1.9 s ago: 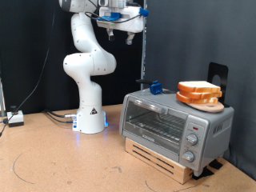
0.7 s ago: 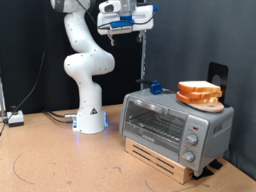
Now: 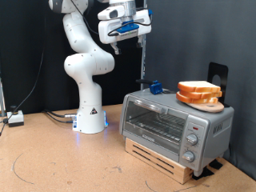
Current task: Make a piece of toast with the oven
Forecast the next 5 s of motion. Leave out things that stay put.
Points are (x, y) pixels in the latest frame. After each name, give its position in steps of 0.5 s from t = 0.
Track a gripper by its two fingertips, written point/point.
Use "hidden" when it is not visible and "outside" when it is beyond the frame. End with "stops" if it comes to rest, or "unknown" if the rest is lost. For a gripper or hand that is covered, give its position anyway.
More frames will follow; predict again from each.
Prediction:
glass oven door with gray handle: (153, 125) (153, 125) (153, 125) (153, 125) (153, 125) (153, 125) (151, 128) (148, 131) (145, 134) (142, 139) (140, 143)
gripper: (120, 53)/(138, 48) (125, 65)/(143, 60) (125, 71)/(144, 65) (123, 84)/(140, 77) (123, 91)/(140, 83) (122, 98)/(138, 91) (122, 108)/(138, 101) (115, 111)/(133, 104) (102, 120)/(121, 114) (98, 131)/(119, 126) (100, 141)/(121, 136)

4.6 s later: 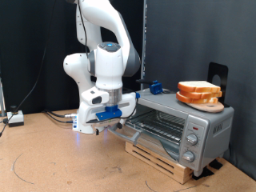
glass oven door with gray handle: (141, 140) (139, 144) (136, 152) (134, 156) (133, 160) stops
gripper: (98, 133)/(119, 128) (99, 142)/(120, 137) (87, 154)/(109, 150) (85, 167)/(106, 163) (77, 170)/(100, 167) (80, 166)/(102, 159) (95, 149)/(115, 137) (107, 139)/(125, 124) (118, 116)/(131, 97) (119, 104)/(131, 86) (139, 86)/(143, 68)

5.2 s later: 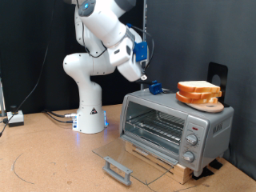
gripper: (145, 77)/(145, 60) (153, 65)/(148, 54) (154, 54)/(145, 46) (153, 48)/(141, 45) (147, 47)/(138, 44) (148, 57)/(138, 52) (152, 61)/(142, 57) (153, 69)/(145, 64) (151, 77)/(144, 71) (154, 84)/(145, 78) (159, 85)/(148, 79)

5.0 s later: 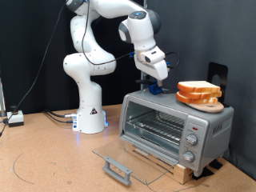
gripper: (159, 85)/(148, 79) (160, 86)/(150, 81) (159, 89)/(149, 83) (161, 91)/(151, 85) (162, 90)/(154, 85) (161, 89)/(155, 86) (161, 89)/(155, 86) (161, 91)/(152, 86) (161, 91)/(151, 86) (160, 90)/(152, 85) (157, 89)/(153, 86)

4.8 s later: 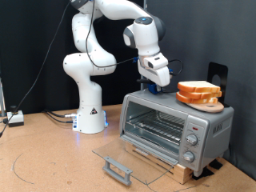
fork with blue grip block: (154, 86) (157, 84) (157, 76) (154, 69) (140, 67) (129, 65) (126, 72) (125, 78) (133, 80) (140, 81) (145, 81)
gripper: (157, 89)/(153, 87) (159, 87)/(155, 84) (160, 75)/(155, 73) (156, 71)/(153, 70) (139, 69)/(138, 68) (126, 68)/(126, 67) (125, 75)/(125, 73) (124, 80)/(124, 78) (130, 83)/(130, 80) (139, 83)/(139, 80) (144, 83)/(143, 80)

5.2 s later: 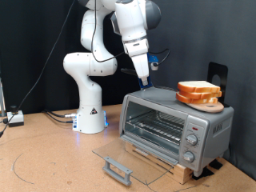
fork with blue grip block: (147, 81) (150, 79) (154, 79) (158, 81) (162, 82) (167, 83) (173, 82) (165, 81) (158, 80) (143, 80) (120, 81)
slice of bread: (199, 87) (199, 85) (200, 86) (200, 86) (201, 86) (201, 86) (205, 81) (198, 81) (191, 81) (178, 81) (154, 84)
gripper: (145, 83)/(144, 80) (149, 81)/(148, 78) (151, 80)/(150, 78) (156, 82)/(155, 79) (161, 84)/(160, 81) (166, 85)/(164, 82) (172, 84)/(170, 81) (171, 81)/(169, 78) (165, 81)/(164, 79) (143, 83)/(143, 80) (118, 84)/(120, 81)

